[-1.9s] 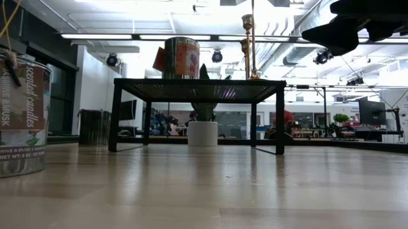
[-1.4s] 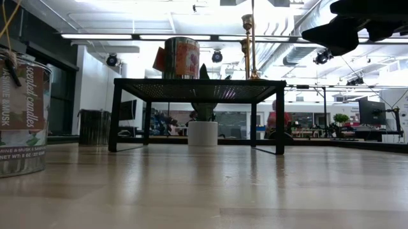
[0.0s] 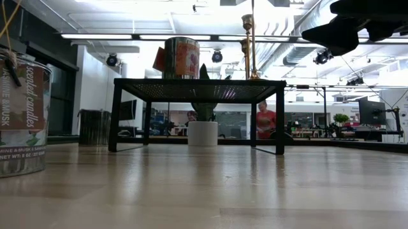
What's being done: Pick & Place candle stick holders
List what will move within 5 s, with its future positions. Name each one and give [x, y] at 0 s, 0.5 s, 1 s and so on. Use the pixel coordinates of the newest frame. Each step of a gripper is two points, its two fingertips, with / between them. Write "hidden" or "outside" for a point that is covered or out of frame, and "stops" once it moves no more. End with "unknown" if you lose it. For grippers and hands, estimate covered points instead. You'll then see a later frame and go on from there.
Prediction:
brass candlestick holder: hidden hidden hidden hidden [33, 25] [32, 50] [35, 80] [50, 82] [58, 82] [65, 80] [70, 83]
robot's left gripper: outside outside outside outside outside [40, 2]/outside [40, 29]/[38, 22] [55, 32]/[53, 25] [60, 32]/[57, 24] [70, 32]/[63, 22] [72, 35]/[65, 25]
robot's right gripper: [328, 12]/[302, 35] [328, 11]/[302, 35] [315, 20]/[300, 41] [311, 23]/[299, 43] stops

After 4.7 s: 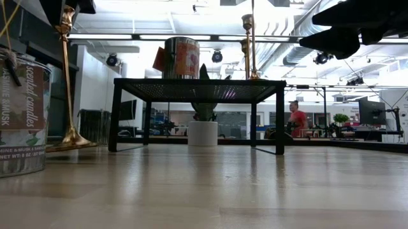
brass candlestick holder: [68, 80] [72, 86] [76, 88] [78, 88] stops
robot's left gripper: [72, 32]/[64, 22] [72, 40]/[65, 31] [90, 42]/[79, 28] [87, 26]/[75, 13] [72, 47]/[60, 30] [91, 59]/[85, 43] [95, 54]/[90, 41] [96, 53]/[92, 42] [99, 47]/[95, 36] [103, 53]/[99, 43] [107, 50]/[106, 43]

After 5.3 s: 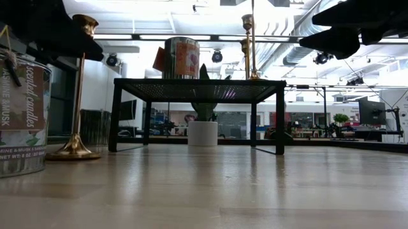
brass candlestick holder: [80, 88] [81, 60] [87, 19] [113, 1] [153, 1] [186, 5] [208, 23] [218, 43] [221, 51] [224, 55] [224, 57]
robot's left gripper: [106, 49]/[106, 45] [112, 28]/[112, 26] outside outside outside outside [214, 10]/[214, 9] [224, 32]/[224, 31] [228, 44]/[228, 43] stops

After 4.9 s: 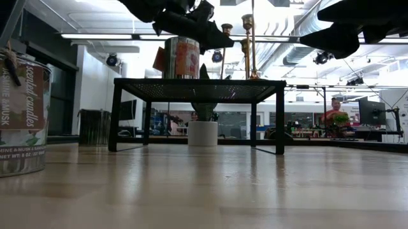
robot's left gripper: [229, 46]/[230, 45] [229, 48]/[229, 47] [228, 49]/[229, 47] [227, 45]/[229, 39] [221, 31]/[223, 24] [207, 9]/outside [148, 1]/outside [102, 8]/outside [86, 8]/outside outside [30, 37]/outside

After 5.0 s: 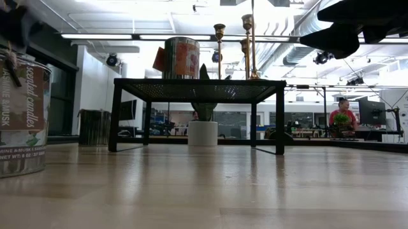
silver candle tin with brown tag: [10, 114] [10, 114] [10, 114] [10, 114] [9, 114] [5, 114] [7, 114] [17, 110] [38, 87] [72, 42] [121, 29]
robot's left gripper: [30, 37]/outside [25, 79]/outside [14, 105]/outside [27, 115]/outside [35, 111]/outside [45, 106]/outside [70, 107]/outside [69, 104]/outside [89, 71]/[20, 37] [106, 36]/[86, 14] [139, 24]/[149, 15]

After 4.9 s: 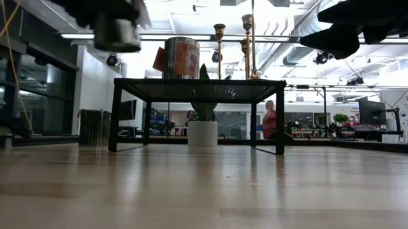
silver candle tin with brown tag: [119, 25] [132, 45] [144, 54] [153, 56] [161, 57] [164, 59] [173, 60] [177, 61] stops
silver candle tin with orange label: [182, 60] [182, 60] [186, 60] [192, 60] [198, 61] [202, 62] [209, 63] stops
robot's left gripper: [135, 23]/[141, 12] [138, 46]/[154, 41] [150, 61]/[164, 55] [159, 65]/[174, 57] [166, 67]/[182, 58] [168, 66]/[185, 60] [177, 69]/[193, 61] [181, 67]/[197, 60] [180, 67]/[198, 60] [178, 62]/[194, 56] [179, 53]/[194, 44]

